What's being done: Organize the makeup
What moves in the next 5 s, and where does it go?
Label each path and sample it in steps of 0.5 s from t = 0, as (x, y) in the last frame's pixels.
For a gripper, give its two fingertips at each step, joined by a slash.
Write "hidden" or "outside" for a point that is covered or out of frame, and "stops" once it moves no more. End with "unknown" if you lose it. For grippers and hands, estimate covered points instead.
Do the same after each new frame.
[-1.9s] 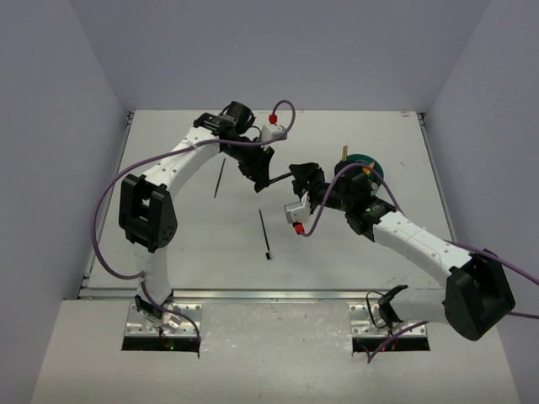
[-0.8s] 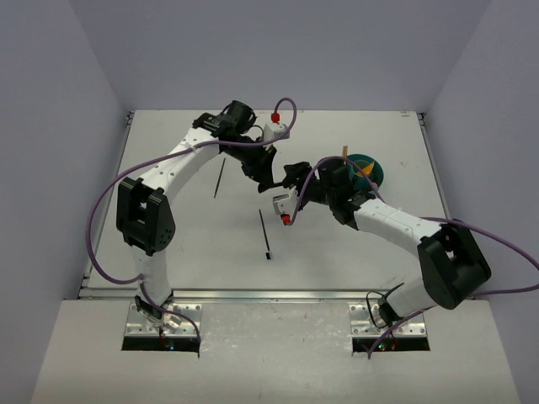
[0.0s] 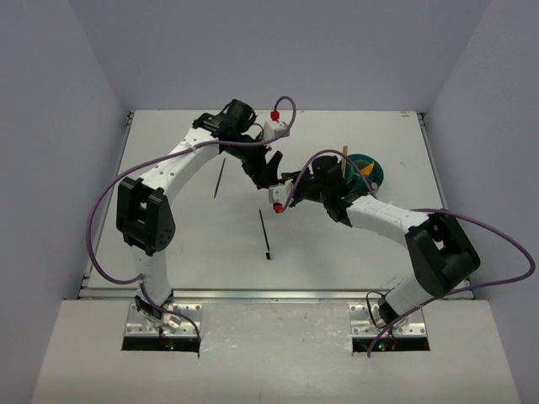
large black powder brush: (280, 181) (322, 144) (364, 107) (364, 120) (362, 132) (356, 146) (353, 151) stops
thin black liner brush: (220, 178) (220, 178) (220, 178) (220, 178) (220, 178) (220, 178) (220, 178) (220, 178) (224, 179) (240, 177) (260, 169)
robot's left gripper: (271, 175)/(278, 189) (238, 123)/(257, 136) (220, 150)/(242, 161) (216, 160)/(238, 171) (216, 161)/(237, 173) (215, 161)/(237, 173) (214, 164)/(235, 176) (210, 185)/(224, 192) (219, 188)/(219, 188) (229, 186)/(229, 186) (256, 180)/(256, 180)
robot's right gripper: (282, 178)/(282, 176) (312, 149)/(313, 148) (355, 106)/(356, 106) (369, 117)/(370, 116) (356, 129)/(357, 129) (352, 139)/(355, 138) (351, 137)/(358, 135) (355, 123)/(368, 119) (343, 133)/(356, 125) (301, 168)/(307, 151) (271, 188)/(267, 173)

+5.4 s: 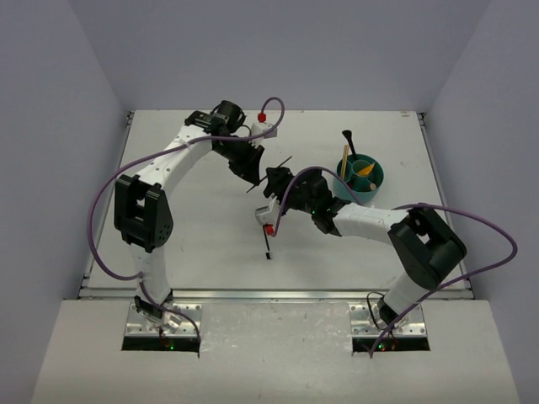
thin black liner brush: (269, 174) (271, 177) (289, 160) (344, 128) (363, 125) (363, 137) (357, 150) (354, 154) stops
robot's left gripper: (260, 184)/(260, 184) (261, 185)/(261, 185) (252, 156)/(266, 171) (233, 134)/(251, 147) (228, 146)/(247, 159) (226, 146)/(246, 160) (226, 146)/(245, 160) (247, 188)/(249, 210) (278, 223)/(266, 235) (273, 233)/(262, 240) (267, 239)/(267, 239)
robot's right gripper: (271, 183)/(267, 171) (265, 172)/(264, 170) (274, 167)/(274, 167) (342, 115)/(342, 115) (355, 118)/(355, 118) (355, 130)/(355, 130) (354, 137)/(358, 136) (359, 124)/(374, 118) (362, 140)/(379, 135) (360, 151)/(376, 144) (358, 157)/(374, 149)

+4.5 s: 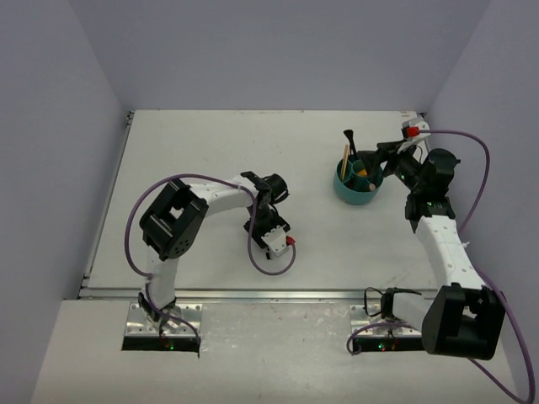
black eyebrow comb brush: (264, 234) (264, 235) (273, 229) (285, 193) (298, 149) (299, 145) (301, 141) (346, 126) (372, 131) (368, 136) (357, 146)
robot's left gripper: (273, 233)/(262, 240) (267, 239)/(267, 239) (279, 229)/(279, 229) (289, 196)/(289, 196) (302, 140)/(302, 140) (305, 137)/(305, 137) (304, 140)/(304, 140) (287, 139)/(298, 155) (254, 140)/(270, 155) (248, 144)/(264, 159) (246, 143)/(263, 158)
robot's right gripper: (360, 151)/(376, 144) (358, 157)/(374, 149) (358, 158)/(377, 151) (365, 140)/(386, 137) (329, 140)/(343, 132) (311, 130)/(321, 128) (303, 126)/(304, 126) (342, 115)/(342, 115) (373, 120)/(373, 120) (366, 130)/(369, 129) (361, 130)/(381, 128)

